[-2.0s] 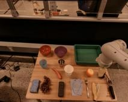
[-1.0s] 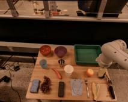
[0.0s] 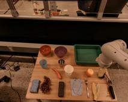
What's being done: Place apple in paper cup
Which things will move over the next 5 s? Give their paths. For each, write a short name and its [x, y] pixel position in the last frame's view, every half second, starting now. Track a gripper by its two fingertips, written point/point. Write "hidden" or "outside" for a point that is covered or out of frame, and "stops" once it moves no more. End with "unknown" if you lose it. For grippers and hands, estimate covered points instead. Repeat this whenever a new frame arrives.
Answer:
robot's right gripper: [100, 75]/[96, 60] [100, 75]/[96, 60] [100, 75]/[96, 60] [100, 75]/[96, 60] [98, 76]/[95, 62] [93, 77]/[90, 63] [92, 79]/[89, 66] [90, 80]/[87, 67] [89, 79]/[86, 66] [90, 79]/[87, 67] [90, 78]/[88, 68]

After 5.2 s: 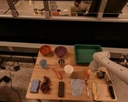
red-yellow apple: [89, 73] [90, 72] [91, 68] [84, 65] [77, 63] [71, 65] [68, 68] [67, 68] stops
robot's right gripper: [90, 76]/[88, 69] [90, 72]/[90, 71] [91, 67]/[91, 66] [83, 65]/[83, 64] [76, 63]/[76, 62] [71, 64]/[70, 64] [68, 68]/[67, 67] [66, 68]/[66, 67] [66, 67]/[66, 67] [67, 67]/[66, 66] [68, 70]/[65, 63]

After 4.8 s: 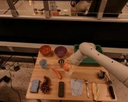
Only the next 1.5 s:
red-yellow apple: [67, 67] [67, 67] [67, 68] [68, 69]
robot's right gripper: [67, 69]/[65, 65] [70, 72]/[64, 61] stops

